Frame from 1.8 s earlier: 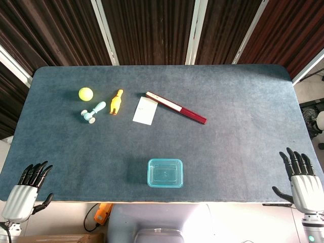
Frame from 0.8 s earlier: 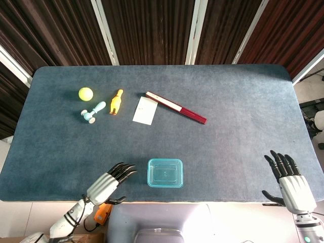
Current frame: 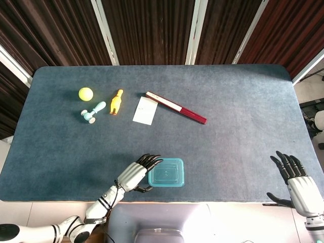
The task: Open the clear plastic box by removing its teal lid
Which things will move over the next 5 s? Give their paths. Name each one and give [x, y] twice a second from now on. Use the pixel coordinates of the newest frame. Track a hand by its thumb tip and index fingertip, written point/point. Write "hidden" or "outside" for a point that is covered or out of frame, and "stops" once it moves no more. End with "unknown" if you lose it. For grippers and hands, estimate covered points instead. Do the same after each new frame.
teal lid: [166, 172] [168, 171] [168, 171] [169, 170] [170, 173] [171, 177] stops
clear plastic box: [166, 173] [168, 171] [168, 172] [169, 170] [170, 173] [171, 177] stops
left robot hand: [152, 187]/[164, 160] [154, 186]/[166, 159] [157, 187]/[169, 160] [159, 184]/[170, 160] [160, 187]/[172, 163] [161, 191]/[173, 168] stops
right robot hand: [267, 193]/[270, 156] [266, 194]/[268, 157] [267, 195]/[269, 158] [266, 196]/[268, 158] [256, 194]/[254, 158] [237, 189]/[228, 157] [203, 190]/[194, 172] [186, 193]/[182, 184] [185, 192]/[181, 184] stops

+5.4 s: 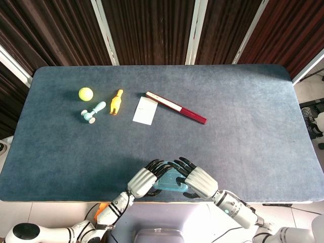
teal lid: [171, 177] [171, 176] [170, 176] [170, 176] [171, 175] [171, 173] [172, 172] [171, 170] [171, 168] [170, 162] [205, 142]
left robot hand: [161, 190]/[173, 167] [161, 190]/[172, 167] [161, 190]/[172, 167] [160, 189]/[172, 168] [158, 189]/[171, 168] [157, 189]/[170, 168] [157, 188]/[170, 169] [157, 188]/[169, 168] [155, 184]/[167, 164] [145, 171]/[154, 149] [119, 165]/[125, 141]
right robot hand: [183, 193]/[179, 185] [183, 192]/[179, 184] [182, 192]/[178, 183] [181, 191]/[178, 182] [181, 188]/[178, 179] [182, 184]/[179, 176] [181, 179]/[179, 174] [180, 175]/[179, 173] [181, 174]/[180, 171] [182, 169]/[181, 165] [213, 150]/[211, 147]

